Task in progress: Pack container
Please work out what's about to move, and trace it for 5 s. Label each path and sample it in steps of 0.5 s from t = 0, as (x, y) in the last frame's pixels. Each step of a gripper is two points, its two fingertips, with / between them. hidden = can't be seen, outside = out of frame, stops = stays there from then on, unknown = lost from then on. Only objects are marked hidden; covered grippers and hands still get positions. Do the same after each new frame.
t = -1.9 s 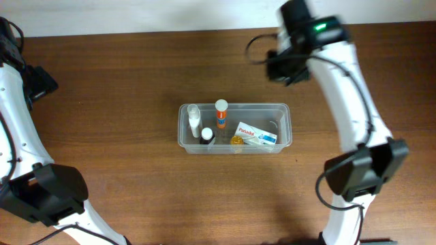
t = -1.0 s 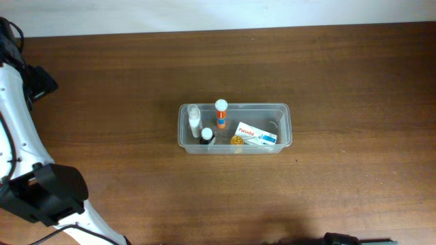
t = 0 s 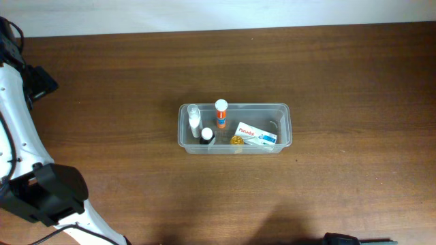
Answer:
robot's right gripper: outside outside outside outside outside (389, 244)/outside (364, 141)/(417, 144) (340, 135)/(384, 137) (325, 138)/(365, 137) (312, 146)/(348, 144) (311, 148)/(346, 146)

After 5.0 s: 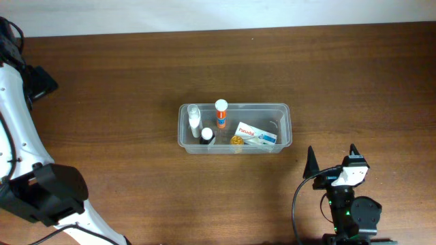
robot's left gripper: (8, 115)/(44, 94) (8, 115)/(44, 94) (8, 115)/(44, 94) (4, 122)/(37, 97) outside/(11, 73) outside/(8, 149) outside/(34, 160) (51, 157)/(86, 137) (72, 162)/(105, 147) (90, 166)/(121, 153) (88, 165)/(124, 154)

